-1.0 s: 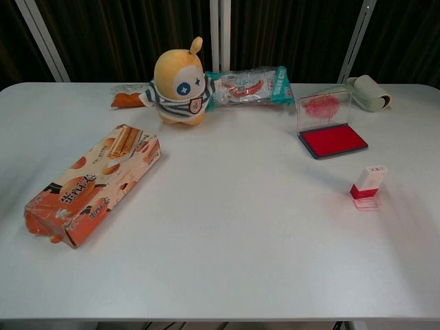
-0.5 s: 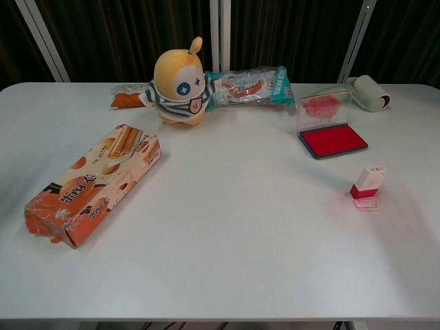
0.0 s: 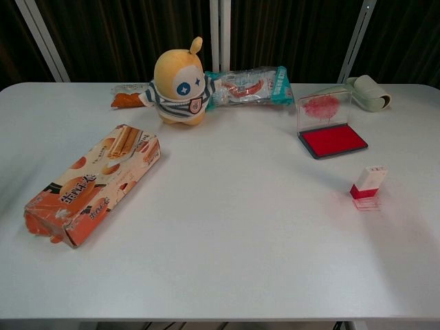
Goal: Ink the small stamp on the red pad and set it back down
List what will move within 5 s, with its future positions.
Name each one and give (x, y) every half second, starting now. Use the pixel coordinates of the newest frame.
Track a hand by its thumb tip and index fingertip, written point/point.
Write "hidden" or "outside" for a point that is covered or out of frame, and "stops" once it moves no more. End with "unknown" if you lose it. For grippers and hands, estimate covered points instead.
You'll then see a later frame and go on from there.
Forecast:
small white and red stamp: (368, 183) (368, 183) (368, 183) (368, 183) (368, 182) (367, 181) (363, 151) (348, 122) (336, 127) (334, 128) (333, 124)
grey robot hand: outside (395, 188)/(362, 126) (379, 192)/(358, 157) (371, 192)/(359, 171) (364, 190)/(358, 176) (362, 188)/(358, 176) (357, 159)/(354, 146) (343, 130)/(339, 118) (332, 135)/(328, 124) (330, 136)/(325, 125) (328, 132)/(324, 121)

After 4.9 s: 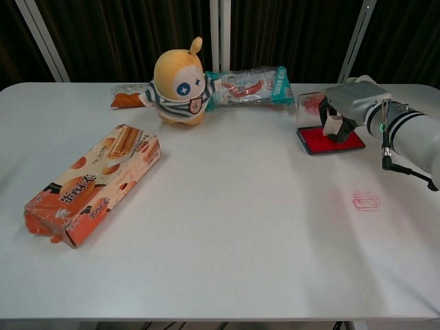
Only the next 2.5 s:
small white and red stamp: (332, 129) (343, 122) (374, 166) (371, 173) (368, 177) (368, 177)
grey robot hand: (328, 136)/(324, 126) (338, 130)/(334, 118) (369, 174)/(364, 162) (367, 180)/(360, 169) (369, 184)/(352, 161) (373, 184)/(342, 143)

